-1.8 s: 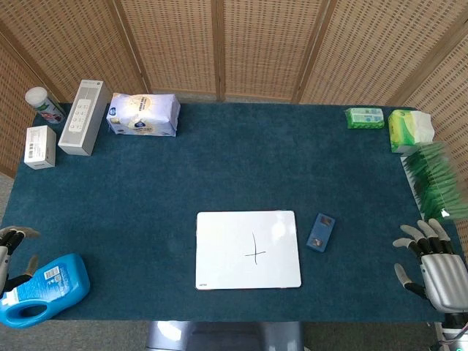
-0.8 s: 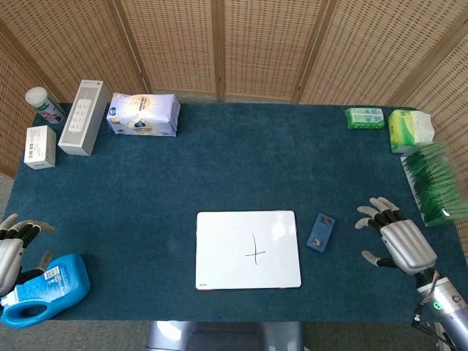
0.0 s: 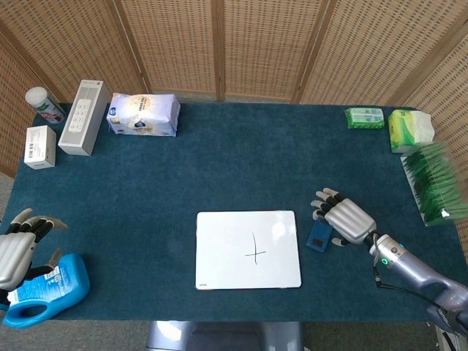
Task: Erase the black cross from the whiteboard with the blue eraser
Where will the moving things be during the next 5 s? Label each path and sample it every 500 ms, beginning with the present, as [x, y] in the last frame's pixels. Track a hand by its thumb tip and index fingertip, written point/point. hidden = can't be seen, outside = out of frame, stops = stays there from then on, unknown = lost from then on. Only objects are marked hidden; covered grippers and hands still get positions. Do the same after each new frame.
right robot hand: [333, 241]/[314, 217] [337, 243]/[316, 222] [337, 244]/[315, 223] [335, 243]/[313, 222] [333, 242]/[310, 222] [334, 241]/[311, 221] [335, 243]/[312, 222] [331, 242]/[309, 222] [333, 242]/[313, 223] [334, 243]/[315, 225] [334, 243]/[317, 227]

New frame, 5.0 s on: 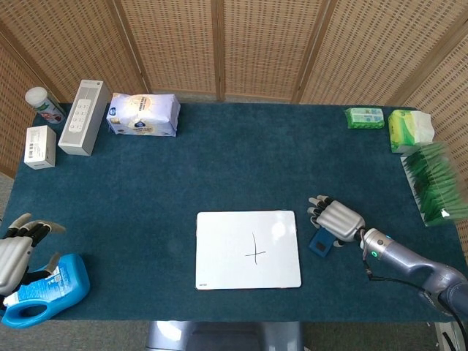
blue eraser: [325, 238] [314, 237] [301, 239] [292, 246] [283, 255] [269, 259] [255, 255] [246, 252] [259, 251] [258, 251] [255, 251]
right robot hand: [334, 243]/[317, 227] [323, 245]/[308, 225] [310, 248]/[299, 226] [301, 255]/[290, 232] [292, 264]/[281, 242] [278, 267]/[266, 246] [265, 263]/[252, 243] [256, 259]/[243, 239] [269, 259]/[257, 238] [267, 258]/[255, 238] [264, 259]/[252, 238]

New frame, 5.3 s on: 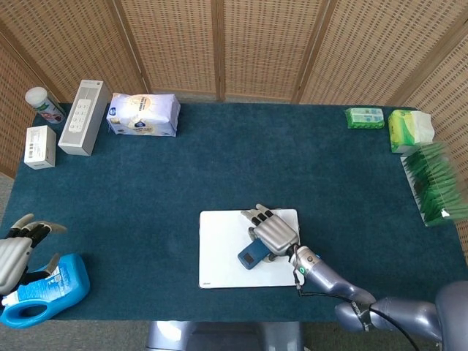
blue eraser: [256, 252] [269, 258] [280, 258] [276, 259] [273, 256] [275, 258] [274, 260] [269, 254] [274, 261] [276, 264] [265, 261]
small whiteboard: [252, 249] [261, 253] stops
right robot hand: [265, 260]/[253, 239] [279, 265]/[266, 245] [290, 265]/[276, 245] [287, 266]/[273, 245] [284, 262]/[268, 241] [287, 263]/[271, 243] [286, 265]/[271, 245] [281, 260]/[267, 240] [286, 266]/[273, 247] [288, 270]/[275, 250] [276, 266]/[263, 247]

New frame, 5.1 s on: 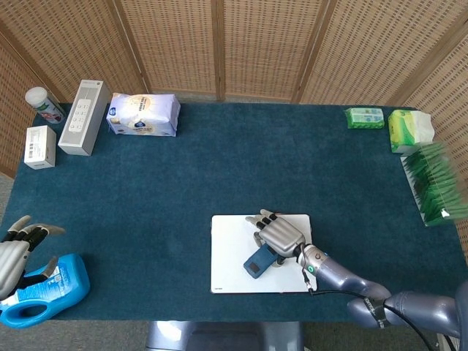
blue eraser: [262, 260] [255, 249] [267, 248] [276, 256] [277, 266] [269, 263] [265, 257] [274, 254] [286, 248] [290, 230] [292, 223]
right robot hand: [273, 265]/[260, 246] [267, 254]/[254, 235] [278, 254]/[266, 233] [287, 262]/[275, 242] [288, 272]/[276, 251] [280, 268]/[267, 248] [276, 263]/[264, 243] [285, 261]/[273, 240] [297, 256]/[286, 234] [300, 239]/[290, 216] [302, 232]/[293, 209]

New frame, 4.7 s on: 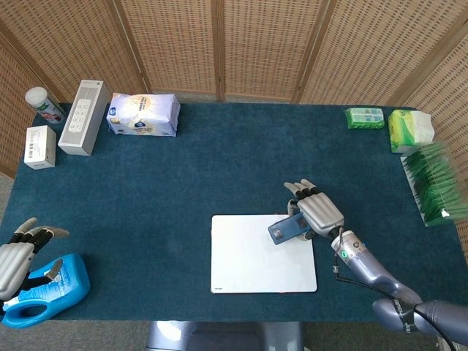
blue eraser: [290, 228] [294, 219] [298, 207] [298, 214] [281, 230] [270, 233] [274, 235] [274, 244] [264, 240] [265, 228] [283, 218]
right robot hand: [300, 237]/[290, 214] [303, 229]/[295, 205] [306, 217]/[301, 194] [306, 224]/[300, 200] [291, 239]/[283, 217] [280, 241]/[271, 220] [284, 243]/[275, 221] [284, 252]/[275, 230] [273, 247]/[264, 226] [275, 236]/[266, 214] [292, 227]/[285, 204]

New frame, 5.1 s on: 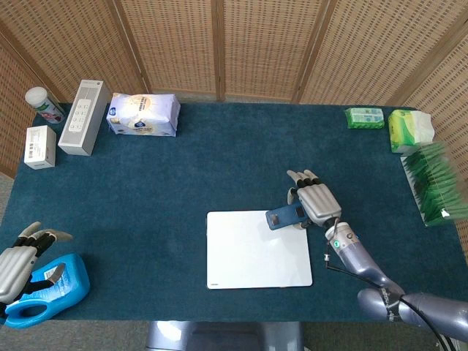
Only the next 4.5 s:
blue eraser: [287, 216] [297, 216] [297, 215] [303, 211] stops
left robot hand: [63, 264]/[72, 238] [64, 265]/[73, 238] [63, 265]/[71, 238] [62, 265]/[70, 238] [62, 264]/[70, 238] [59, 263]/[67, 235] [53, 260]/[58, 233] [41, 260]/[44, 237] [44, 258]/[46, 234] [43, 256]/[45, 233]
right robot hand: [295, 225]/[290, 203] [305, 226]/[301, 203] [305, 225]/[301, 202] [309, 222]/[306, 199] [317, 217]/[312, 178] [328, 215]/[328, 171] [367, 227]/[372, 184] [397, 257]/[407, 218] [391, 264]/[400, 224] [389, 264]/[397, 224]

